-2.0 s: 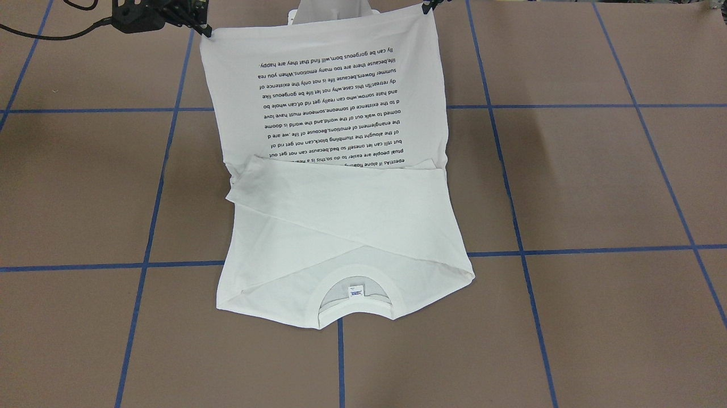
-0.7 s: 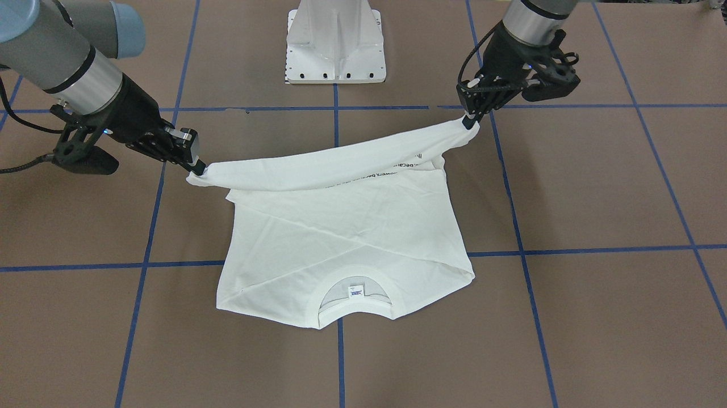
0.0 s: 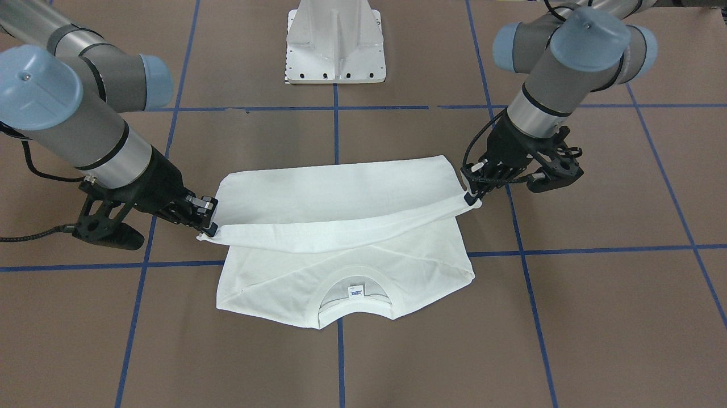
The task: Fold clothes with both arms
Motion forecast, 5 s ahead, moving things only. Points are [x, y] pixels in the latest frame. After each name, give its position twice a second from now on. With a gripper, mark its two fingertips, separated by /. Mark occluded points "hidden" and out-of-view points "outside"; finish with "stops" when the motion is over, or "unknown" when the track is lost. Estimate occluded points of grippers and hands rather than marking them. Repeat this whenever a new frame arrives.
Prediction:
robot's left gripper: [471, 212]/[469, 213] [474, 245]/[473, 245] [478, 256]/[477, 256] [481, 258]/[479, 258] [476, 258]/[474, 259] [475, 258]/[468, 260] [494, 254]/[463, 265] stops
robot's right gripper: [216, 240]/[214, 239] [216, 268]/[215, 267] [210, 275]/[208, 275] [212, 276]/[210, 275] [227, 271]/[225, 271] [235, 270]/[225, 269] [247, 264]/[204, 261] [238, 214]/[197, 214] [248, 188]/[209, 190] [251, 185]/[219, 187] [244, 186]/[236, 186]

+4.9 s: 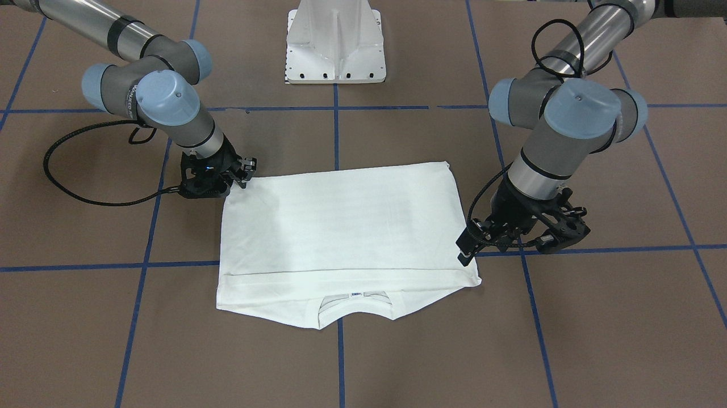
white T-shirt: [345, 238] [318, 219] [291, 200] [266, 177] [251, 138] [248, 128] [248, 128] [248, 128] [250, 130] [263, 142] [276, 154]
robot's left gripper: [498, 251]/[463, 262] [498, 251]/[463, 262] [497, 249]/[462, 261] [498, 247]/[462, 258] [499, 240]/[464, 250] [477, 225]/[441, 232] [417, 152]/[381, 157] [374, 116]/[344, 125] [369, 123]/[342, 133] [359, 128]/[343, 134] [356, 142]/[355, 142]
robot's right gripper: [247, 186]/[231, 186] [235, 185]/[233, 185] [193, 157]/[191, 157] [198, 94]/[196, 94] [217, 40]/[215, 40] [239, 43]/[224, 44] [263, 69]/[227, 74] [243, 91]/[206, 95] [242, 93]/[205, 97] [241, 94]/[204, 98] [239, 99]/[202, 102]

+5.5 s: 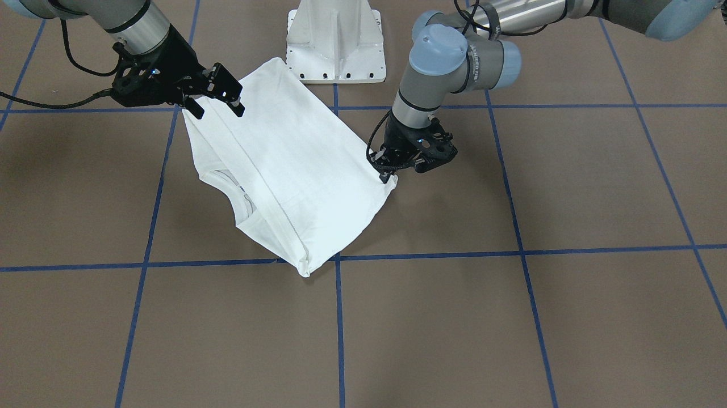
white T-shirt: [287, 165] [314, 209] [322, 233] [327, 250] stops
robot's left gripper: [383, 179]/[382, 179] [406, 247]/[406, 247] [404, 307]/[403, 307] [398, 326]/[397, 327] [419, 328]/[390, 334] [442, 305]/[401, 310] [457, 238]/[417, 239] [475, 192]/[436, 189] stops
robot's right gripper: [241, 113]/[204, 116] [244, 120]/[207, 122] [247, 122]/[209, 124] [247, 123]/[209, 126] [246, 127]/[208, 129] [245, 138]/[205, 142] [271, 167]/[228, 172] [292, 197]/[250, 204] [303, 204]/[263, 211] [302, 205]/[263, 212] [297, 206]/[258, 213]

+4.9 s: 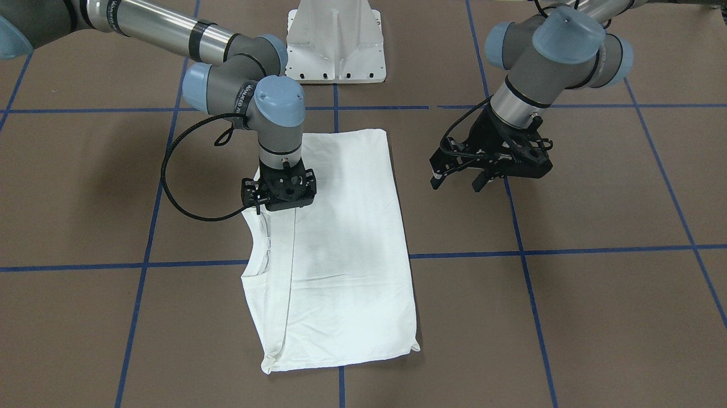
robot's right gripper: [298, 206]/[259, 213] [293, 207]/[257, 213] [285, 209]/[255, 214] [275, 207]/[243, 212] [272, 207]/[240, 212] [276, 207]/[242, 213] [277, 209]/[242, 215] [284, 214]/[247, 222] [279, 217]/[242, 225] [257, 218]/[219, 225] [225, 212]/[184, 220]

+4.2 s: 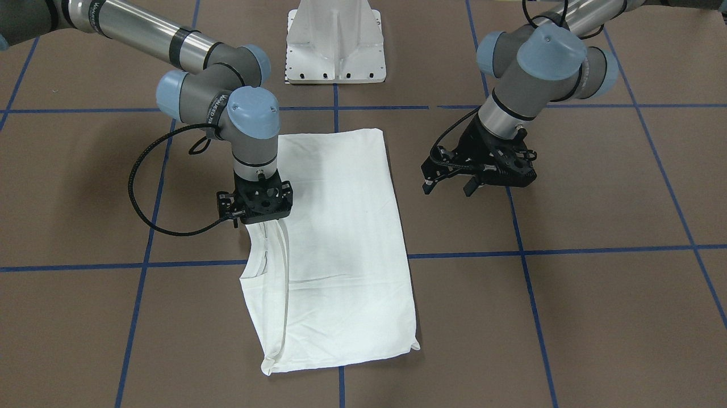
robot's left gripper: [464, 194]/[426, 192] [462, 195]/[424, 193] [461, 195]/[423, 193] [452, 186]/[415, 185] [416, 146]/[383, 148] [389, 111]/[359, 119] [388, 122]/[360, 131] [387, 127]/[362, 135] [384, 131]/[360, 139] [377, 137]/[366, 141] [371, 138]/[370, 138]
robot's right gripper: [276, 218]/[239, 226] [237, 216]/[197, 223] [231, 204]/[189, 214] [253, 173]/[209, 183] [266, 144]/[223, 151] [271, 138]/[228, 145] stops

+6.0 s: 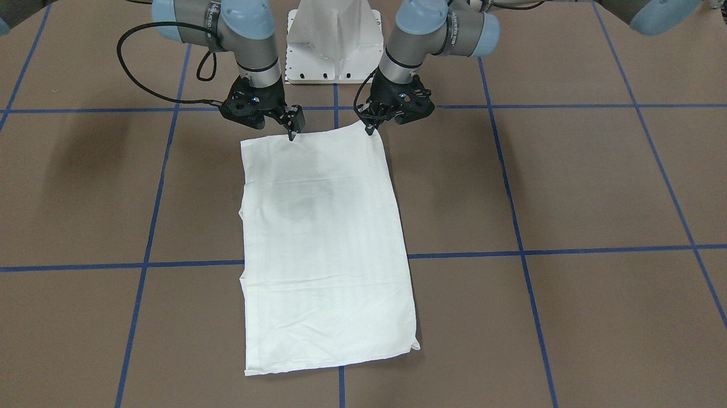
white T-shirt: [324, 252] [324, 252] [324, 252] [324, 252] [324, 251] [324, 250] [324, 249] [324, 248] [326, 235] [328, 210] [331, 161]
robot's left gripper: [370, 133]/[369, 134] [369, 133]/[367, 133] [368, 133]/[366, 133] [367, 133]/[366, 133] [368, 134]/[367, 134] [368, 134]/[367, 135] [369, 135]/[367, 135] [369, 134]/[367, 135] [371, 121]/[369, 121] [371, 78]/[369, 78] [379, 50]/[378, 51]
robot's right gripper: [292, 138]/[258, 127] [289, 143]/[257, 128] [290, 144]/[258, 130] [292, 146]/[260, 131] [292, 145]/[263, 132] [289, 145]/[268, 135] [287, 142]/[276, 137] [286, 136]/[286, 136] [291, 121]/[291, 121] [301, 69]/[300, 68] [298, 49]/[297, 49]

